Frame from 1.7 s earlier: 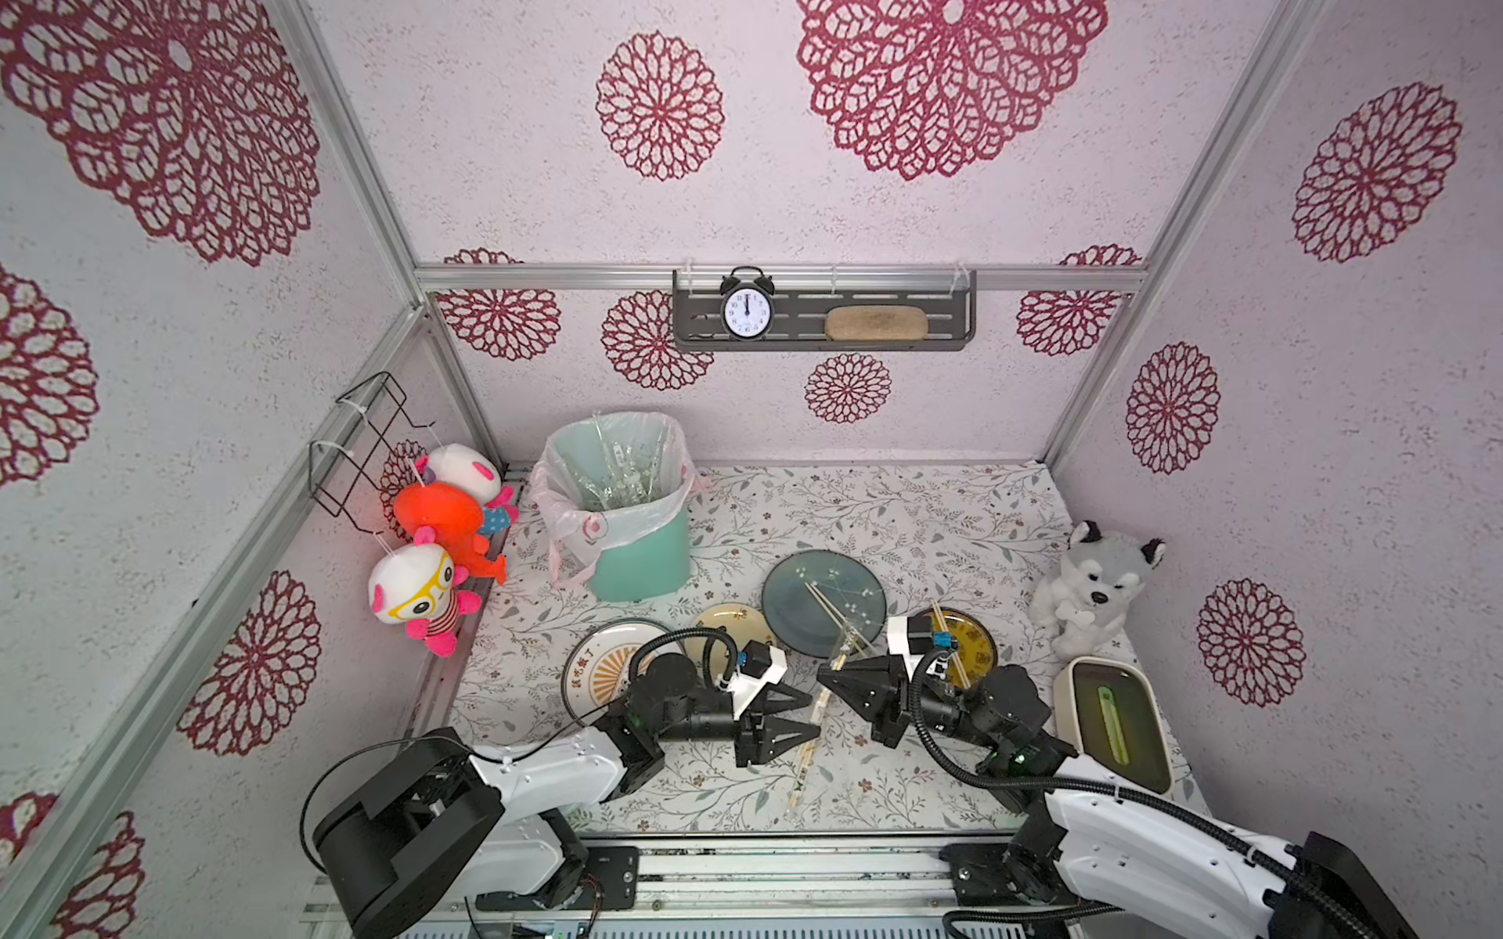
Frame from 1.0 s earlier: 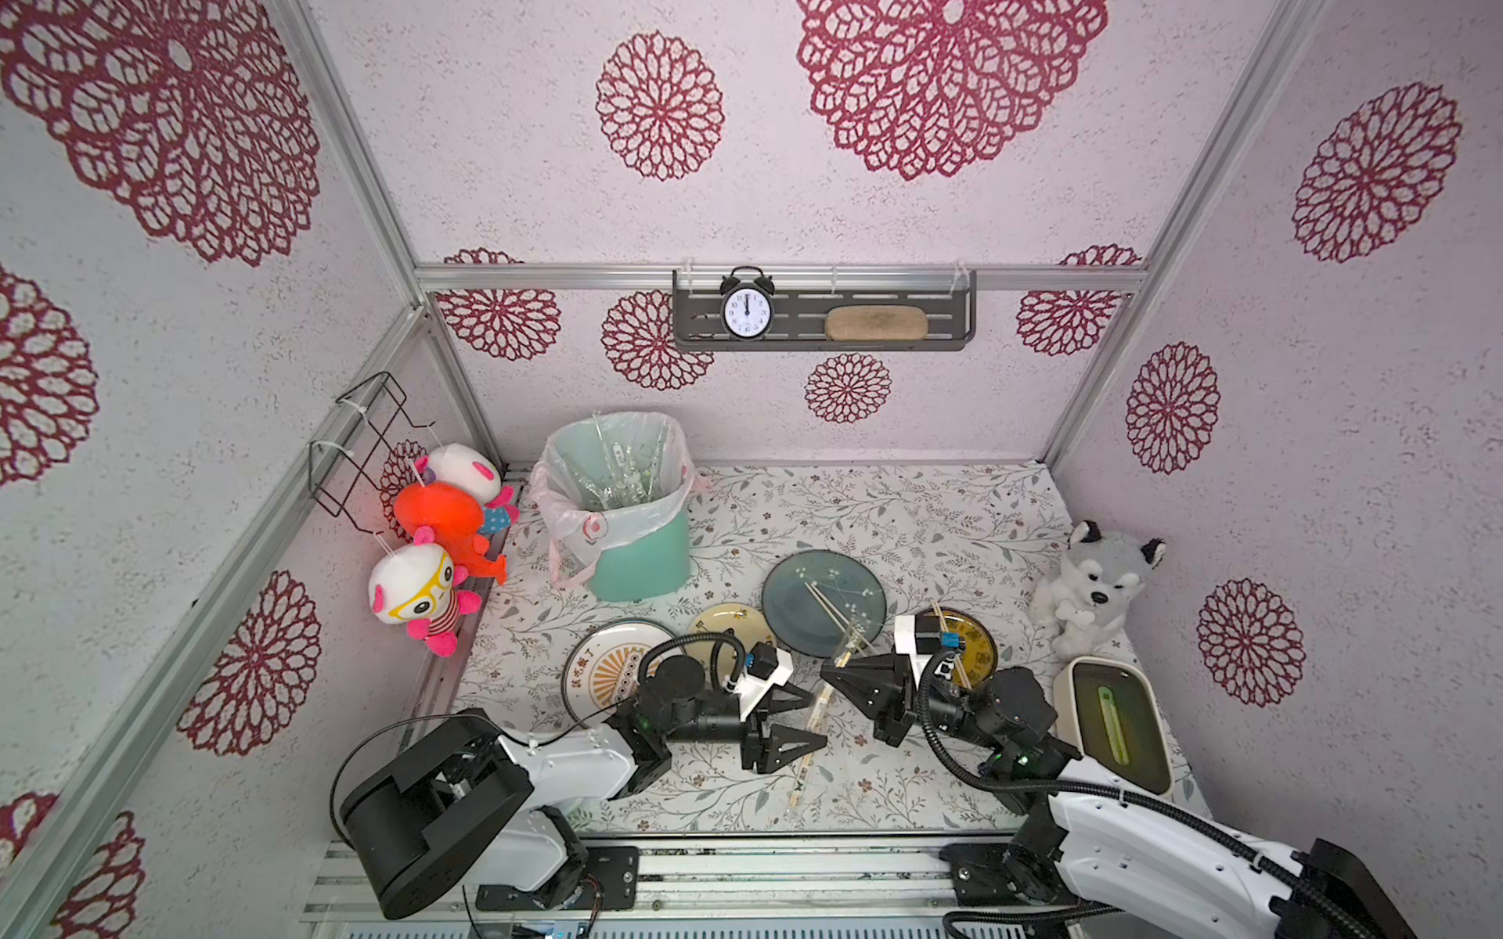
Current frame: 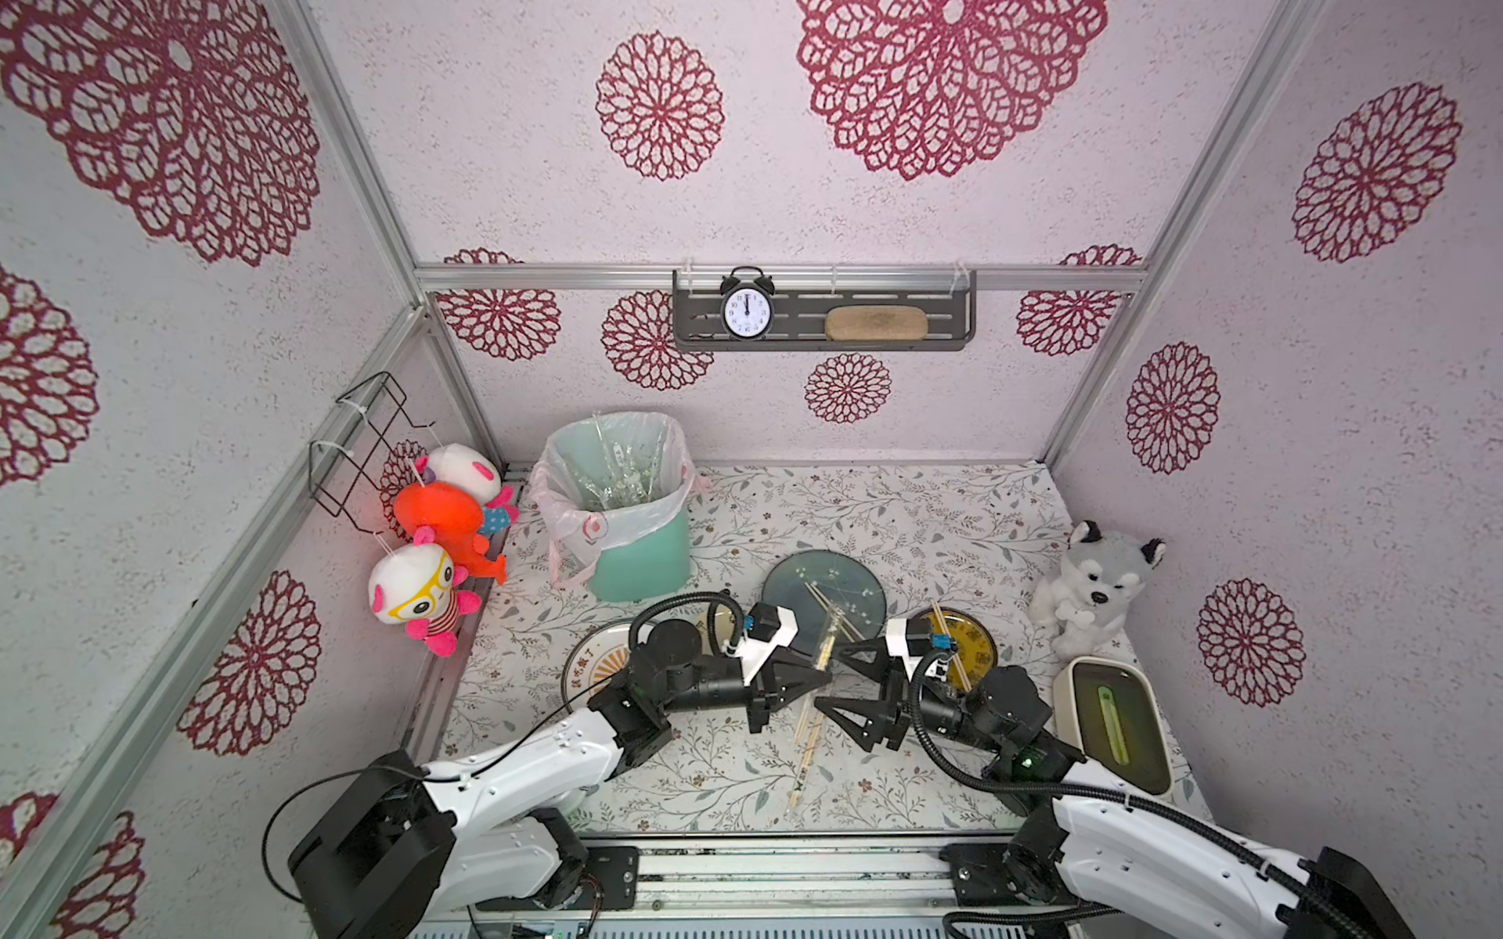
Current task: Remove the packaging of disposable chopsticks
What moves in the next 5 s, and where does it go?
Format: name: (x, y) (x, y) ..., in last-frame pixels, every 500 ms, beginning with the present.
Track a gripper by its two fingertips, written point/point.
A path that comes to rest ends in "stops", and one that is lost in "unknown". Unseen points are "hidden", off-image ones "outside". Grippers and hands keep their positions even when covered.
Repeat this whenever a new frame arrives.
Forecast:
wooden chopsticks pair: (824, 657) (798, 650) (781, 646) (779, 646) (775, 646) (770, 649) (764, 653) (757, 664) (754, 676) stops
clear plastic chopstick wrapper: (827, 648) (799, 639) (781, 633) (779, 624) (774, 606) (765, 579) (756, 559) (744, 572) (742, 592) (749, 589) (728, 570)
robot's left gripper: (827, 672)/(828, 675) (793, 640)/(794, 642) (791, 645)/(793, 647) (789, 644)/(790, 646) (780, 625)/(784, 633) (763, 592)/(765, 594) (760, 605)/(760, 606) (753, 611)/(754, 613) (735, 560)/(751, 588) (718, 559)/(752, 593) (736, 553)/(740, 556)
robot's right gripper: (816, 701)/(826, 652) (793, 726)/(802, 687) (766, 702)/(767, 692) (768, 701)/(769, 699) (771, 711)/(771, 710) (767, 698)/(767, 696) (759, 703)/(759, 701) (756, 704)/(756, 702) (759, 731)/(759, 728) stops

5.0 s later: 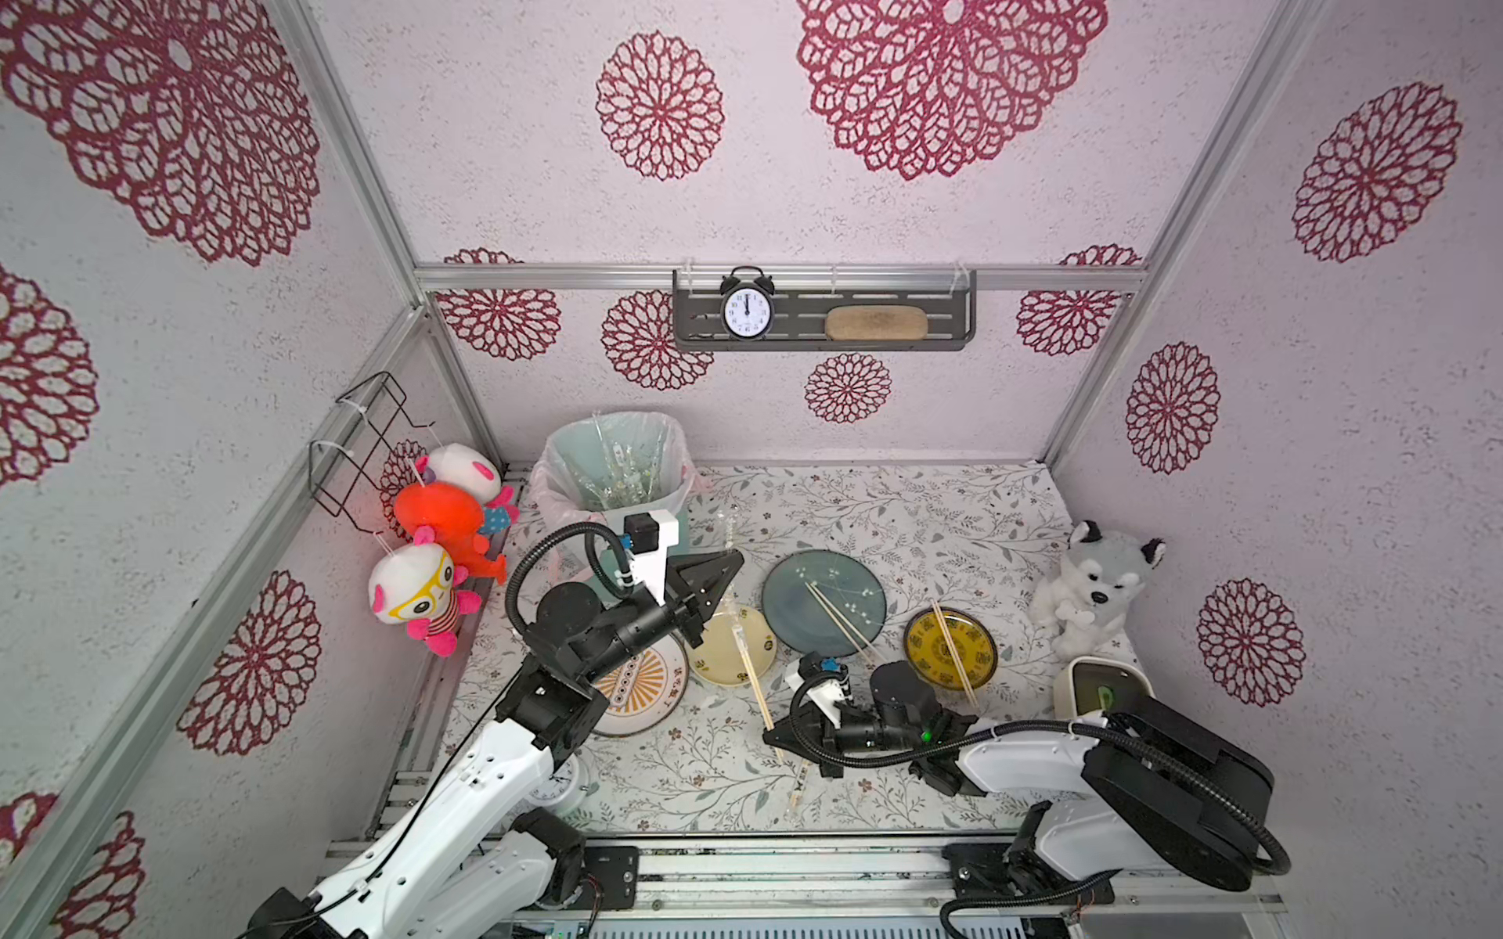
wooden chopsticks pair: (754, 681) (737, 667) (737, 656) stops
clear plastic chopstick wrapper: (728, 570) (678, 552) (660, 568) (653, 577) (650, 581) (656, 572) (639, 530) (617, 465) (623, 462) (627, 477) (625, 477)
robot's left gripper: (736, 553)/(740, 556) (651, 480)/(652, 480) (661, 508)/(664, 508) (656, 514)/(659, 514) (655, 514)/(658, 515) (649, 514)/(654, 515) (637, 509)/(638, 509) (587, 403)/(588, 403) (618, 433)/(625, 433) (579, 422)/(646, 420) (631, 539)/(703, 548)
robot's right gripper: (764, 739)/(764, 737) (734, 707)/(735, 706) (739, 675)/(740, 674) (754, 674)/(756, 673) (748, 667)/(750, 666) (747, 672)/(752, 669) (741, 667)/(755, 661) (735, 634)/(756, 624) (765, 646)/(786, 636) (770, 657)/(809, 637) (820, 675)/(873, 662)

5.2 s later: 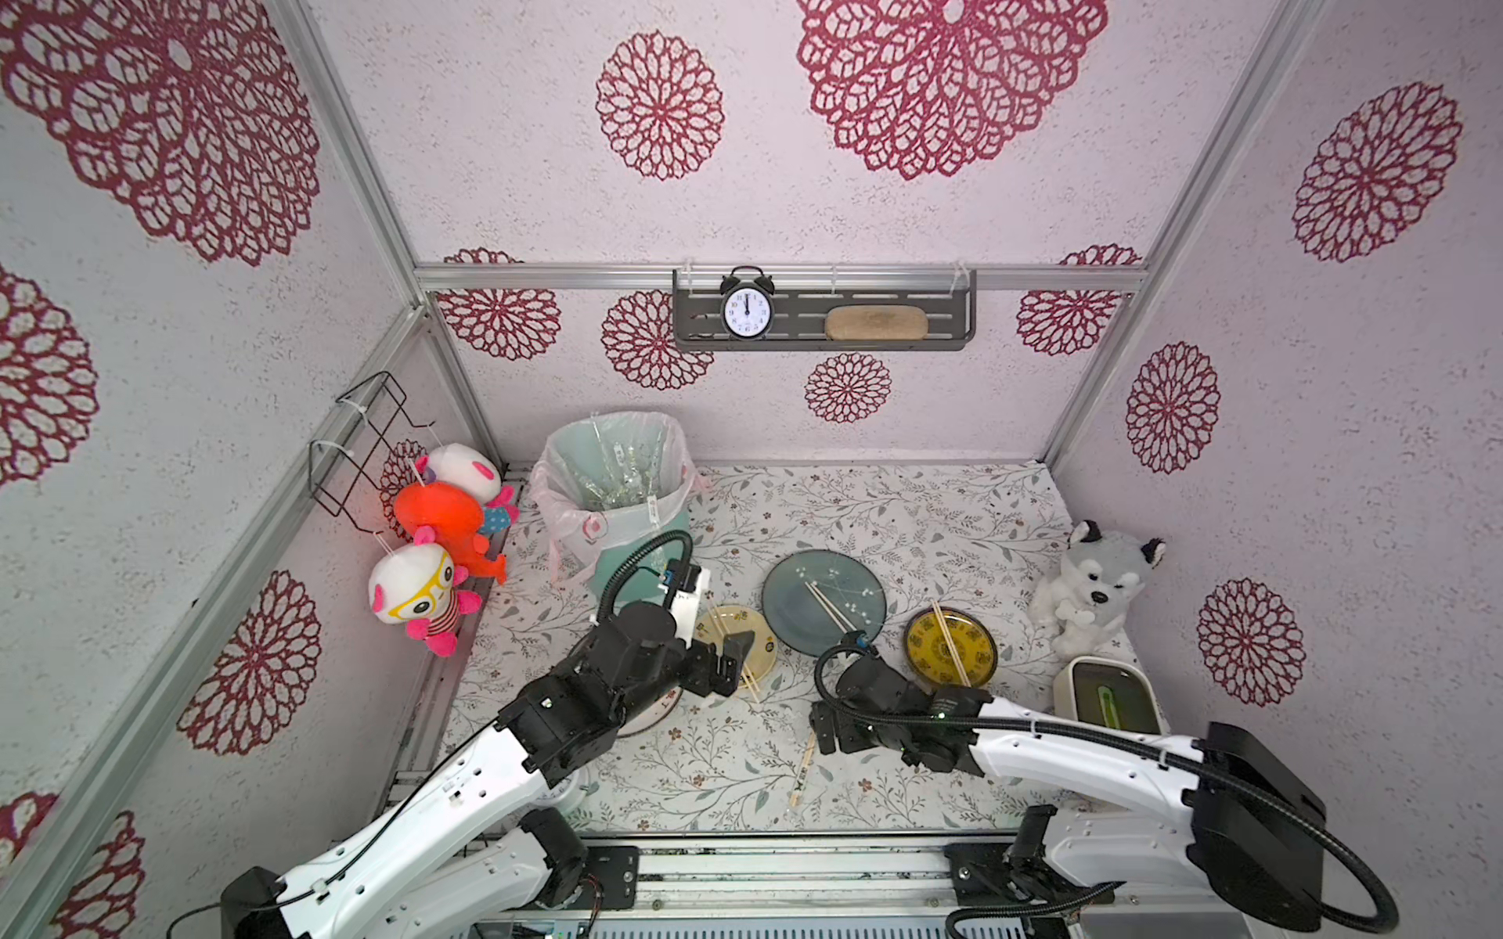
robot's left gripper: (693, 616)/(752, 637) (719, 658)/(773, 683) (694, 663)/(737, 672) (643, 730)/(697, 732) (674, 740)/(698, 742) (693, 725)/(694, 725) (564, 473)/(564, 472) (595, 428)/(596, 428) (603, 448)/(603, 448) (566, 432)/(629, 426) (536, 446)/(607, 433)
robot's right gripper: (813, 720)/(869, 708) (807, 733)/(836, 728) (815, 730)/(832, 727) (806, 726)/(842, 718) (812, 713)/(850, 704) (817, 713)/(854, 704) (802, 695)/(847, 682) (812, 708)/(856, 694) (811, 707)/(855, 692) (807, 709)/(858, 692) (812, 718)/(864, 706)

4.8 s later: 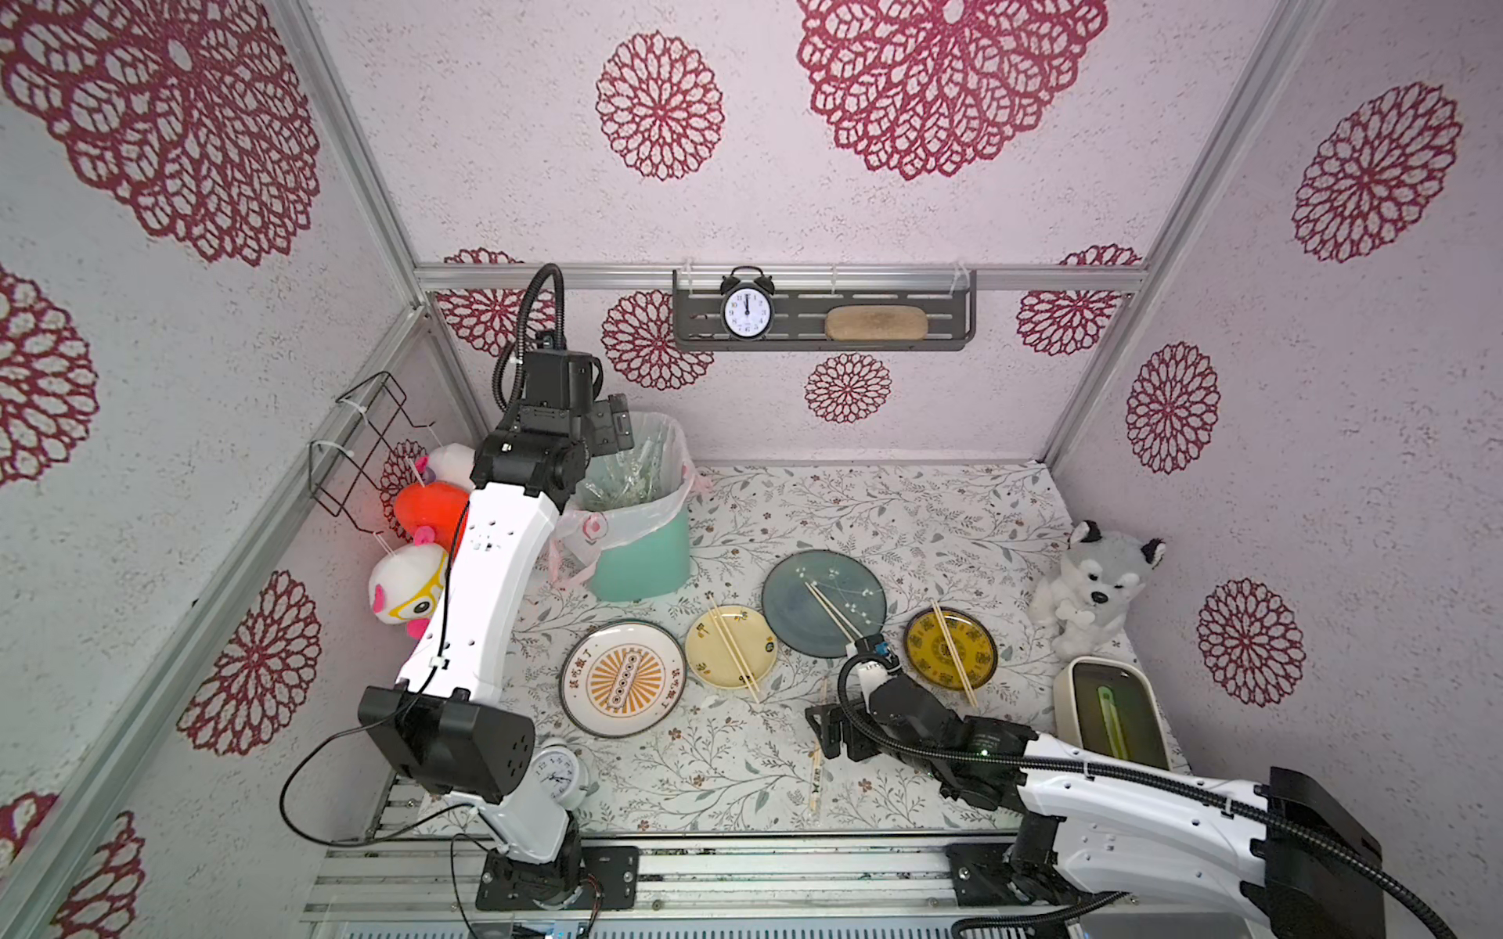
wrapped wooden chopsticks pair: (817, 756) (817, 756) (817, 756) (817, 756) (827, 751) (819, 708) (806, 693) (801, 690) (773, 671) stops
robot's left gripper: (543, 425)/(612, 415) (588, 532)/(660, 526) (656, 620)/(717, 628) (672, 639)/(729, 652) (698, 650)/(749, 663) (750, 657)/(784, 674) (800, 660)/(819, 675) (810, 665)/(811, 667) (782, 629)/(784, 631) (789, 643)/(790, 646) (752, 628)/(767, 660)
robot's right gripper: (808, 713)/(860, 698) (823, 731)/(867, 725) (816, 731)/(837, 728) (816, 726)/(820, 726) (822, 724)/(824, 724) (819, 706)/(821, 705) (802, 702)/(803, 701) (786, 718)/(808, 690) (785, 747)/(804, 698) (775, 730)/(779, 715) (778, 733)/(778, 730)

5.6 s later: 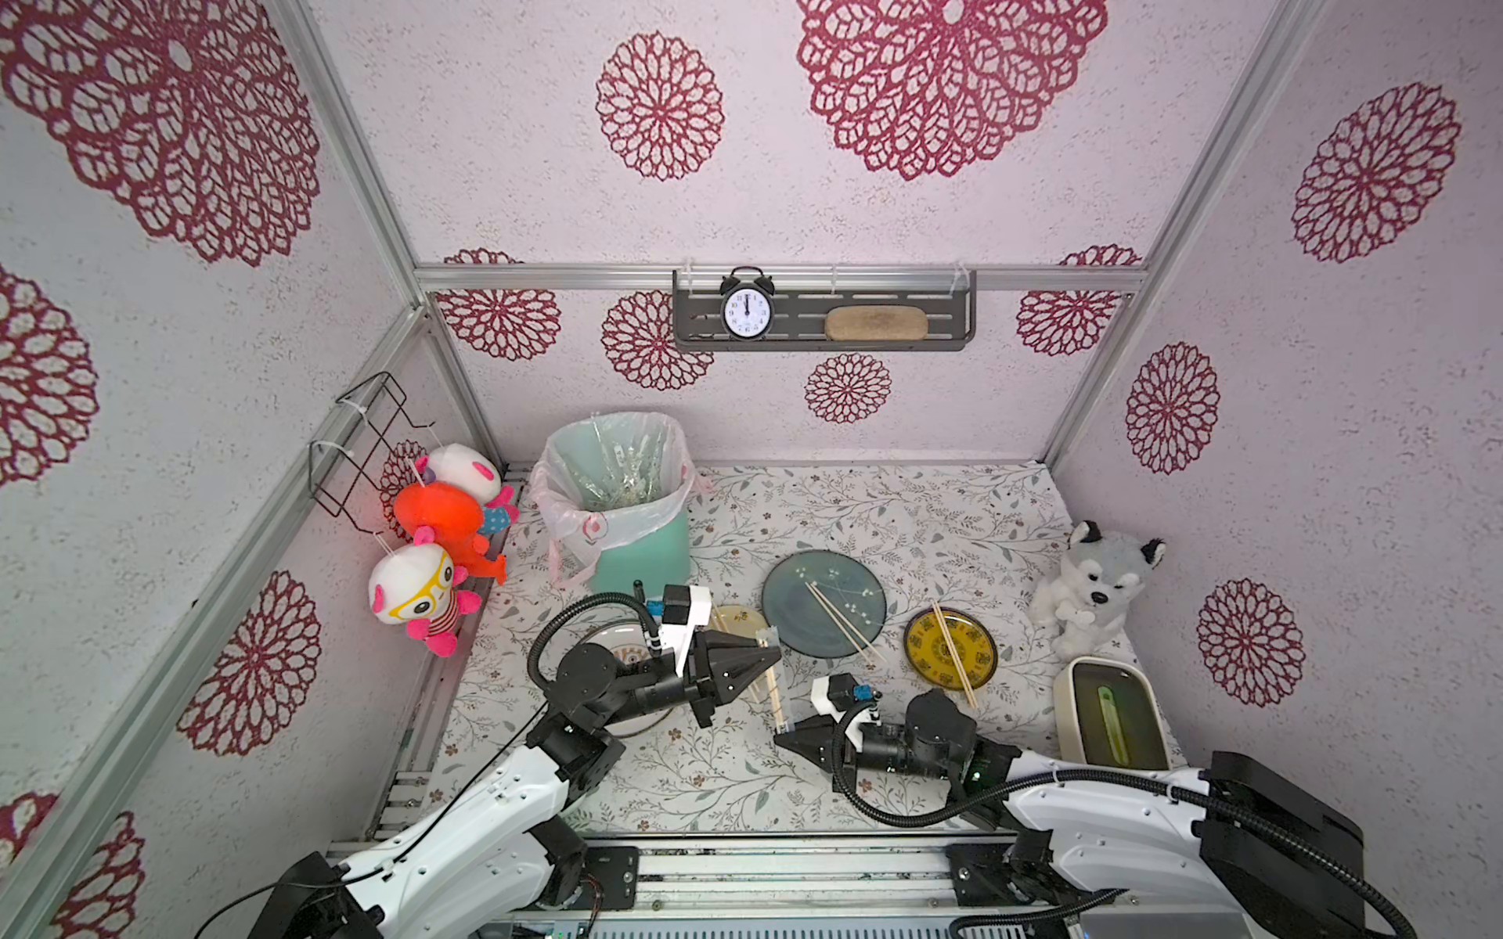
wrapped wooden chopsticks pair: (775, 685) (777, 683) (766, 671) (765, 679) (773, 690) (774, 690) (781, 686) (784, 693) (781, 708) (785, 712) (786, 718)
robot's left gripper: (777, 647)/(778, 652) (785, 685)/(787, 692) (760, 653)/(773, 691) (765, 630)/(770, 641) (776, 657)/(777, 661) (775, 678)/(777, 683) (794, 718)/(796, 722) (787, 657)/(800, 698) (787, 668)/(791, 686) (781, 682)/(783, 694) (787, 693)/(788, 697)

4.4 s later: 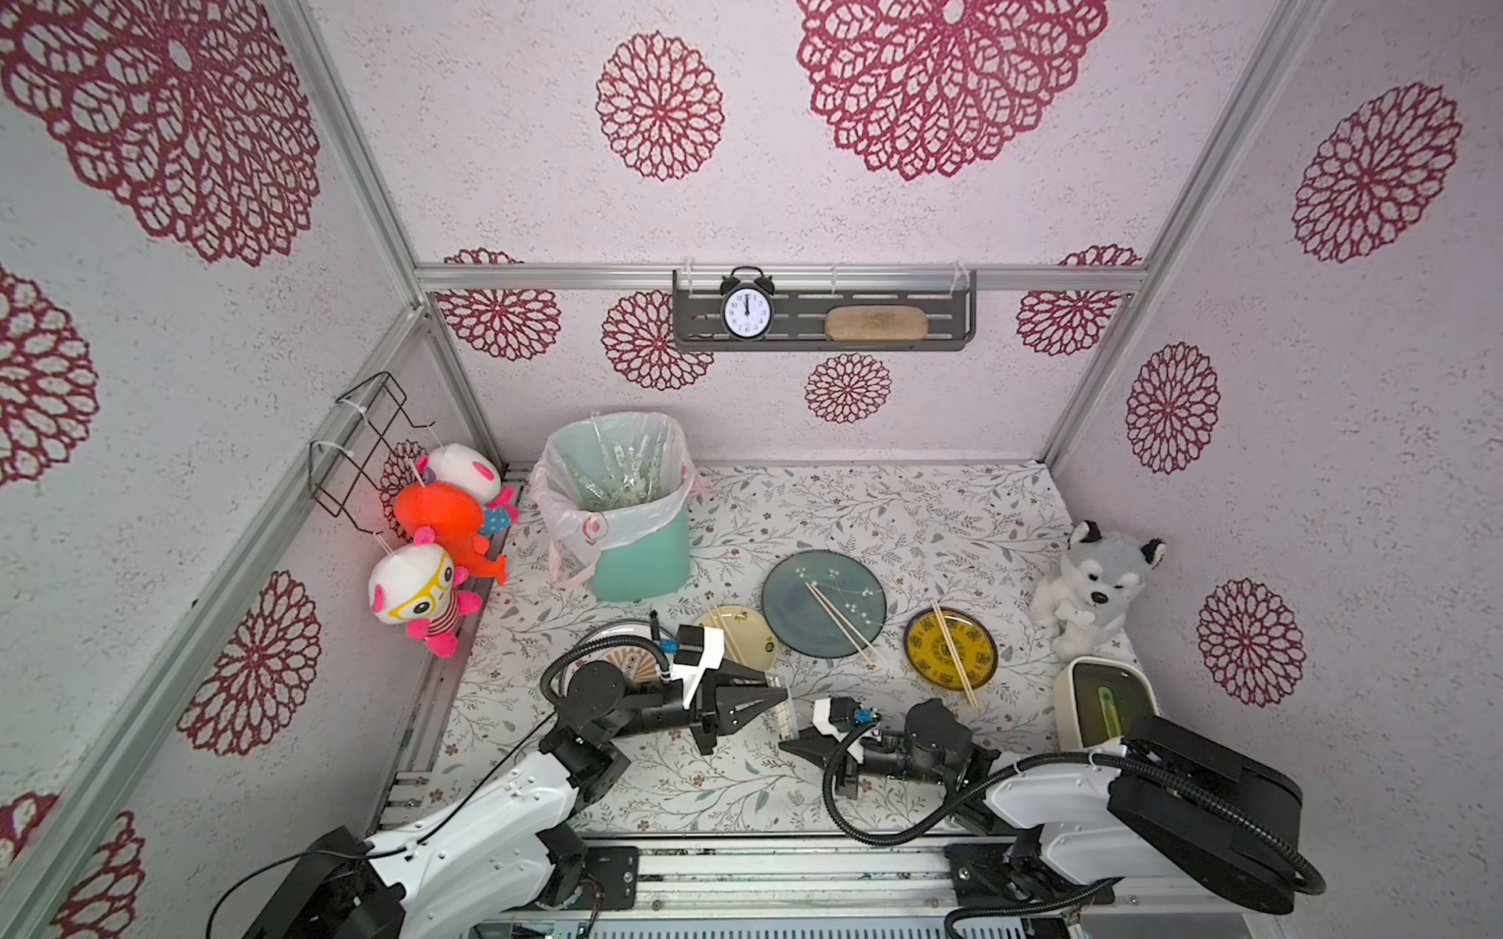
robot's left gripper: (783, 681)/(785, 692) (782, 688)/(783, 692) (785, 703)/(786, 709) (800, 715)/(800, 720) (794, 721)/(795, 725) (806, 735)/(807, 741) (803, 732)/(808, 764) (786, 688)/(800, 735) (804, 721)/(805, 724) (790, 724)/(790, 727) (790, 738)/(791, 741)
robot's right gripper: (780, 743)/(781, 740) (781, 747)/(781, 745) (789, 759)/(789, 756) (793, 765)/(793, 763) (786, 741)/(786, 739) (794, 750)/(794, 748) (791, 745)/(791, 742) (783, 745)/(784, 742) (781, 743)/(782, 740) (797, 726)/(815, 658) (779, 715)/(781, 686)

